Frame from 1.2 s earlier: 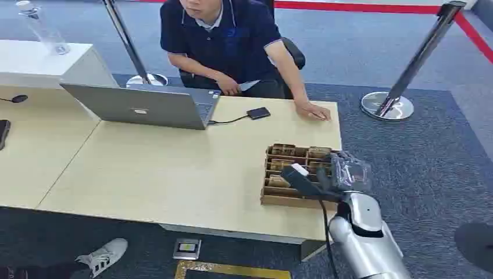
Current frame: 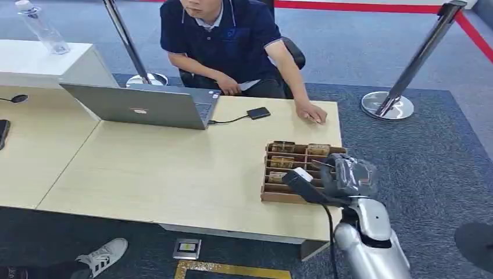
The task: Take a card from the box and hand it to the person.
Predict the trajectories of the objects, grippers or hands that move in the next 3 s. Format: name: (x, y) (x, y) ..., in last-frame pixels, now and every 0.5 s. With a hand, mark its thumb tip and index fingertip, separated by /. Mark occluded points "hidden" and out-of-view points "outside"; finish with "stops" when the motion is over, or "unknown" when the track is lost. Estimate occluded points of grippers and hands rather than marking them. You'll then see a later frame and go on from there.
small yellow-brown card: (323, 164) (311, 138) (300, 112) (285, 101) (269, 99) (285, 117) (304, 130)
five-fingered robot hand: (324, 167)/(327, 160) (314, 141)/(316, 134) (303, 115)/(305, 107) (289, 103)/(290, 95) (272, 102)/(273, 93) (283, 129)/(289, 96) (346, 187)/(368, 150)
human hand on the right: (307, 117)/(320, 122) (297, 110)/(302, 114) (287, 102)/(284, 106) (274, 99)/(268, 102) (259, 97)/(253, 101) (276, 115)/(281, 118) (295, 128)/(307, 129)

